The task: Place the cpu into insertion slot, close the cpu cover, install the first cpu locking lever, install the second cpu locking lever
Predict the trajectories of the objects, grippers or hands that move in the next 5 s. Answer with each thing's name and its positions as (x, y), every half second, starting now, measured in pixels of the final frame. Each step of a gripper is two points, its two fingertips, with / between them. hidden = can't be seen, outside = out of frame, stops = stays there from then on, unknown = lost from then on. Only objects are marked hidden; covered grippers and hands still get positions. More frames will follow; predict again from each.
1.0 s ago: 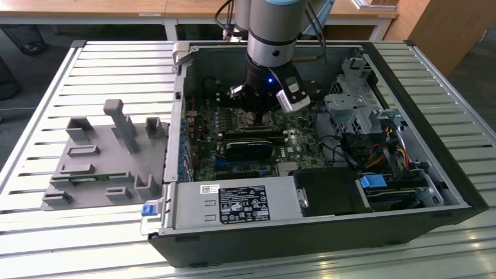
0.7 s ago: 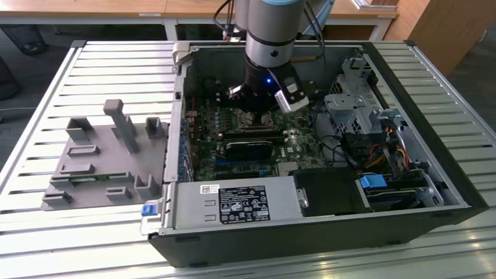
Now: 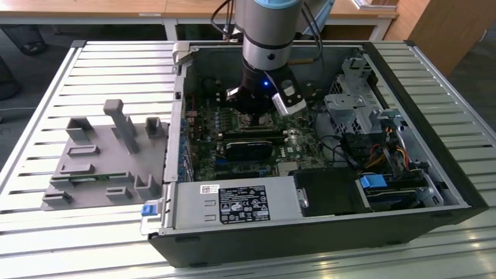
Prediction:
gripper: (257, 136)/(257, 136) (254, 137)/(254, 137) (253, 139)/(253, 139) (252, 139)/(252, 139) (251, 140)/(251, 140) (248, 140)/(248, 140) (246, 140)/(246, 140) stops

